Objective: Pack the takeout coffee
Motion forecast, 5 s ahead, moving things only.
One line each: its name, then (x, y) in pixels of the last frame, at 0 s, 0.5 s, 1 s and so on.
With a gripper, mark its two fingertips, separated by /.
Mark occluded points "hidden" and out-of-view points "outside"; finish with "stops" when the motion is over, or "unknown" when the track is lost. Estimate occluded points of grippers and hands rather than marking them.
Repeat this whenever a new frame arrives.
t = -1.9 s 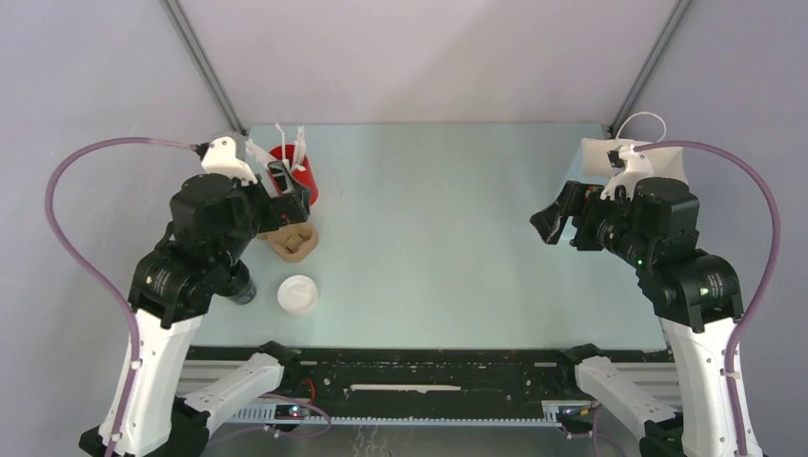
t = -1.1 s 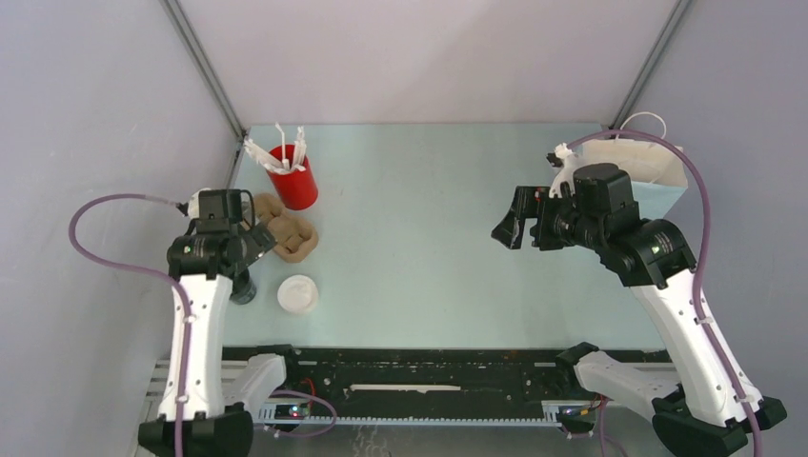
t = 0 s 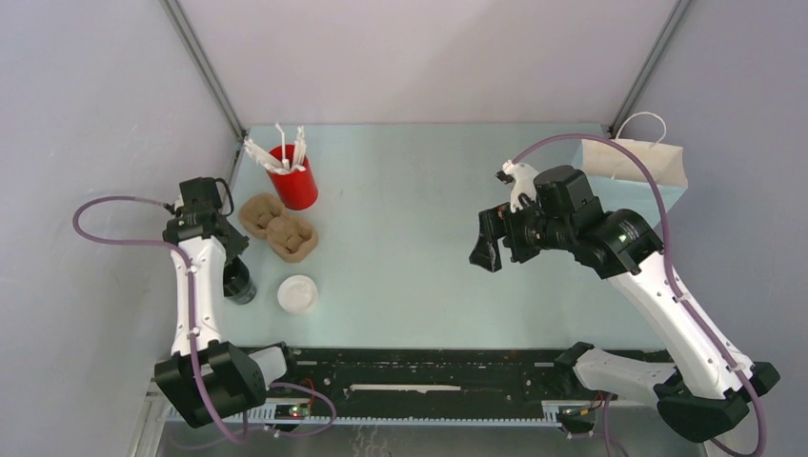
black coffee cup: (236, 279) (236, 279) (236, 279) (236, 279) (234, 278) (232, 277) (226, 260) (260, 216) (392, 231) (413, 237) (421, 241)
robot's left gripper: (230, 260)/(237, 254) (233, 260)/(237, 256) (234, 259)/(235, 258) (232, 259)/(232, 259) (229, 259)/(229, 259) (226, 258)/(226, 258) (211, 245)/(211, 245) (266, 195)/(266, 195) (413, 217)/(413, 217) (425, 229)/(425, 229) (418, 234)/(432, 242)
robot's right gripper: (472, 257)/(504, 242) (473, 257)/(505, 243) (472, 256)/(503, 243) (471, 256)/(503, 243) (470, 256)/(502, 243) (469, 256)/(501, 243) (467, 257)/(498, 243) (470, 250)/(502, 238) (505, 233)/(542, 231) (520, 243)/(555, 247) (521, 247)/(554, 254)

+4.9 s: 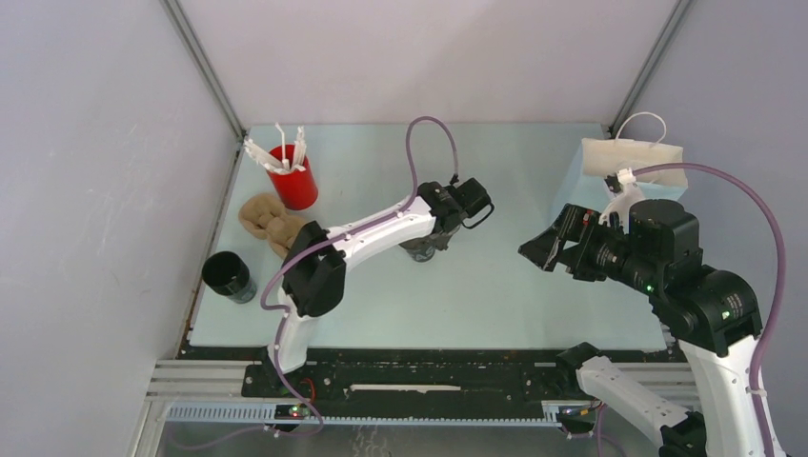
robot's left gripper: (421, 236)/(429, 241) (421, 224)/(447, 238) (310, 280)/(340, 273) (306, 284)/(314, 279) (309, 283)/(313, 280) (311, 284)/(312, 284) (307, 289)/(307, 289) (302, 284)/(302, 284) (300, 289)/(316, 283) (304, 286)/(315, 282) (309, 286)/(311, 286)
robot's right gripper: (521, 247)/(555, 254) (517, 245)/(550, 252) (505, 248)/(539, 254) (500, 254)/(534, 257) (507, 258)/(540, 262) (506, 258)/(539, 262) (502, 256)/(535, 261) stops

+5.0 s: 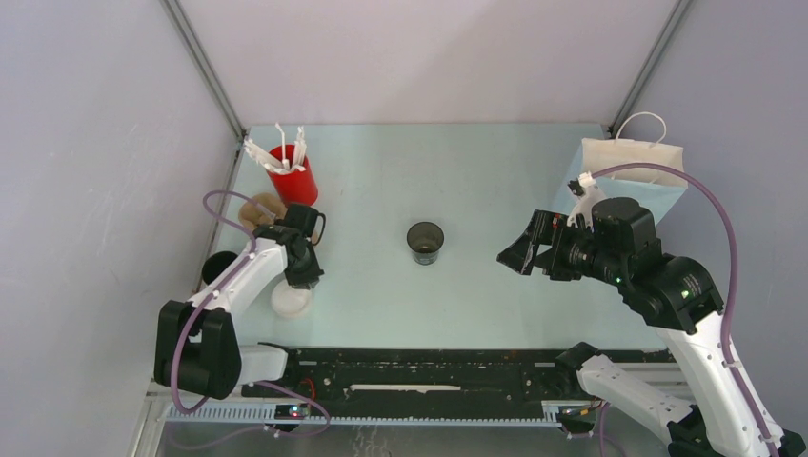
white cup lid: (290, 299) (290, 299) (290, 299) (290, 299) (290, 299) (293, 291) (297, 282) (364, 209) (389, 219) (415, 230) (417, 233)
robot's left gripper: (309, 286)/(311, 286) (308, 287)/(308, 287) (300, 268)/(300, 268) (300, 285)/(319, 278) (306, 291)/(319, 287) (312, 288)/(313, 288) (309, 273)/(309, 273) (370, 203)/(370, 203) (406, 224)/(406, 224) (411, 228)/(411, 228) (412, 230)/(412, 230)
robot's right gripper: (499, 256)/(532, 260) (498, 259)/(531, 262) (493, 257)/(526, 260) (491, 254)/(523, 257) (495, 256)/(528, 259) (495, 256)/(528, 259) (492, 258)/(525, 261) (432, 247)/(458, 250) (410, 240)/(432, 240) (415, 236)/(438, 237) (416, 234)/(439, 235)

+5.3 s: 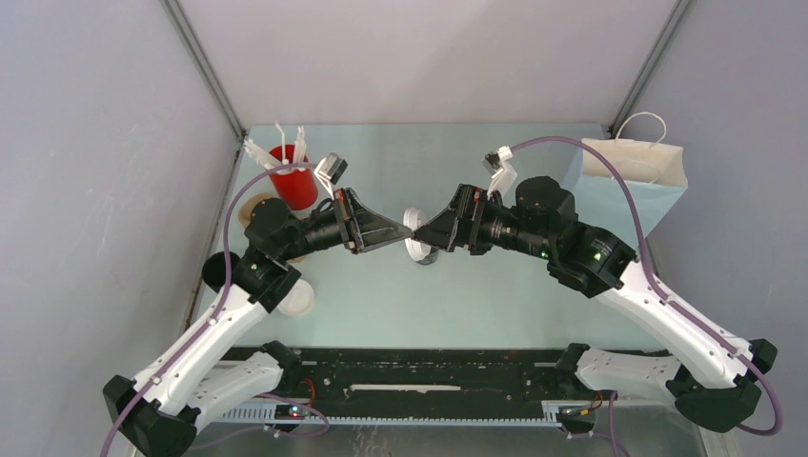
white cup lid: (417, 235) (414, 236) (414, 239) (414, 240) (414, 242) (416, 245) (417, 247) (422, 245) (431, 239) (433, 234) (422, 236)
robot's left gripper: (412, 232)/(412, 232) (410, 233)/(410, 233) (409, 237)/(409, 237) (409, 240)/(409, 240) (409, 244)/(409, 244) (408, 245)/(408, 245) (410, 247)/(410, 247) (411, 246)/(410, 246) (355, 251)/(376, 242) (355, 254)/(381, 242) (357, 249)/(379, 235)
robot's right gripper: (413, 235)/(437, 237) (411, 237)/(434, 238) (412, 241)/(431, 240) (415, 245)/(432, 242) (415, 250)/(429, 243) (415, 248)/(427, 241) (412, 251)/(428, 245) (414, 250)/(431, 246) (427, 231)/(455, 234) (418, 232)/(450, 224) (406, 237)/(438, 227)

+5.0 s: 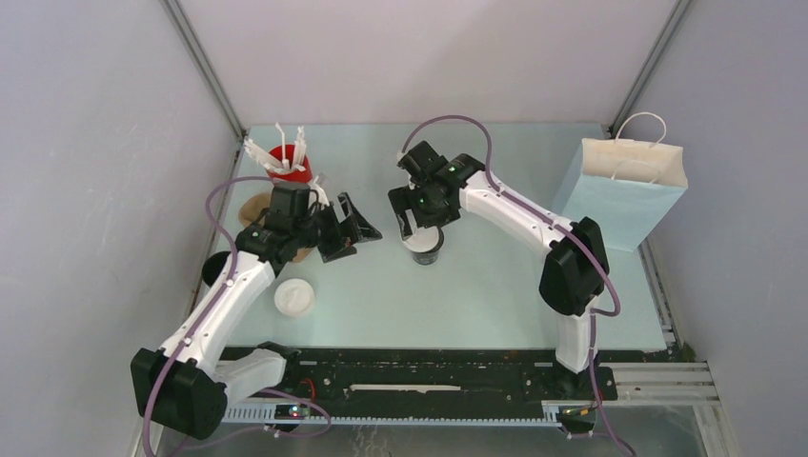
robot's left gripper: (357, 249)/(379, 235) (355, 253)/(378, 241) (354, 256)/(378, 244) (354, 257)/(378, 246) (359, 253)/(382, 241) (396, 244)/(416, 233) (400, 238)/(417, 228) (405, 237)/(415, 231) (408, 240)/(415, 236) (402, 247)/(418, 238) (404, 259)/(423, 247)
robot's right gripper: (406, 236)/(437, 226) (411, 238)/(443, 227) (411, 240)/(443, 228) (411, 239)/(443, 228) (409, 225)/(442, 215) (440, 227)/(461, 235) (436, 226)/(450, 235) (432, 230)/(444, 240) (435, 232)/(449, 246) (433, 230)/(449, 244) (436, 245)/(449, 257)

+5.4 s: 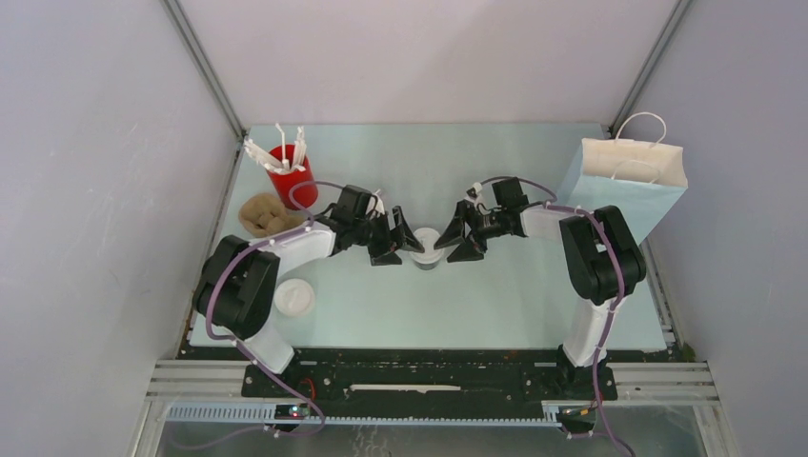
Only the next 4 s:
black coffee cup: (427, 249) (427, 249) (427, 249) (426, 249) (420, 246) (404, 237) (382, 225) (361, 213) (350, 207)
white cup lid: (427, 245) (427, 245) (427, 245) (426, 244) (420, 241) (403, 232) (382, 219) (360, 207) (348, 201)
robot's left gripper: (402, 261)/(422, 250) (396, 225)/(426, 222) (409, 229)/(443, 239) (410, 232)/(443, 244) (411, 234)/(438, 244) (372, 212)/(399, 217) (338, 196)/(367, 197) (331, 192)/(365, 193) (335, 207)/(372, 209)
robot's right gripper: (436, 245)/(448, 258) (450, 219)/(472, 232) (479, 245)/(507, 253) (481, 255)/(509, 262) (481, 254)/(509, 262) (481, 254)/(509, 262) (482, 255)/(510, 263) (481, 242)/(511, 248) (526, 144)/(565, 151)

